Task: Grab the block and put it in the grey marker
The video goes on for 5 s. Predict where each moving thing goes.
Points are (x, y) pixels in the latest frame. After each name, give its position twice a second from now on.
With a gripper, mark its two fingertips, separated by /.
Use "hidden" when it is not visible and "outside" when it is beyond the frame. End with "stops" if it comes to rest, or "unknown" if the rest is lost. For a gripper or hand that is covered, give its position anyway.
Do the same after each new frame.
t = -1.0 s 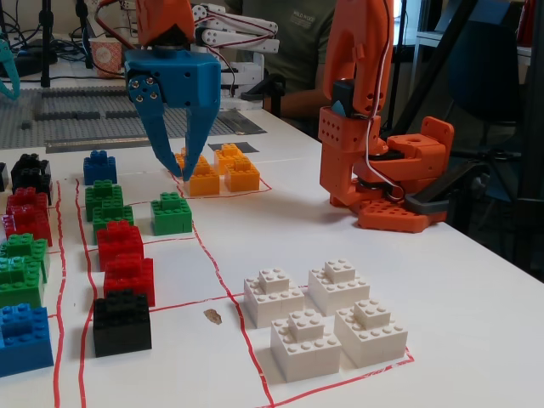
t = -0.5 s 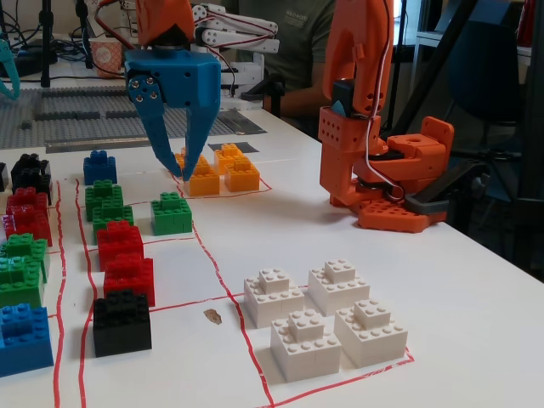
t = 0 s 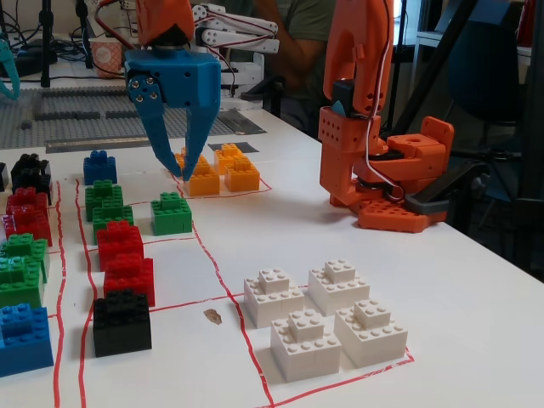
blue block: (99, 168) (99, 168) (99, 168) (99, 168) (99, 168) (99, 168) (99, 168) (99, 168) (99, 168) (107, 161) (126, 142)
gripper: (180, 179)/(180, 179) (179, 173)/(179, 173) (162, 147)/(162, 147) (155, 125)/(147, 124) (149, 138)/(125, 137) (143, 147)/(122, 146) (135, 151)/(102, 149) (129, 162)/(89, 161) (124, 173)/(87, 174) (121, 179)/(92, 179) (127, 178)/(104, 179)

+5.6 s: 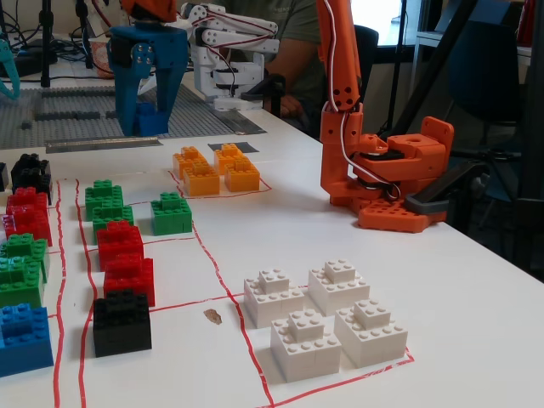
blue block: (150, 120) (189, 99) (215, 107) (230, 121) (233, 131) (233, 139) stops
gripper: (161, 133)/(141, 135) (197, 105)/(180, 107) (238, 111)/(222, 112) (246, 134)/(230, 136) (243, 144)/(221, 146) (245, 123)/(218, 126) (232, 120)/(221, 121) (190, 151)/(190, 151) (182, 162)/(181, 162) (186, 156)/(185, 156) (186, 157)/(186, 157)

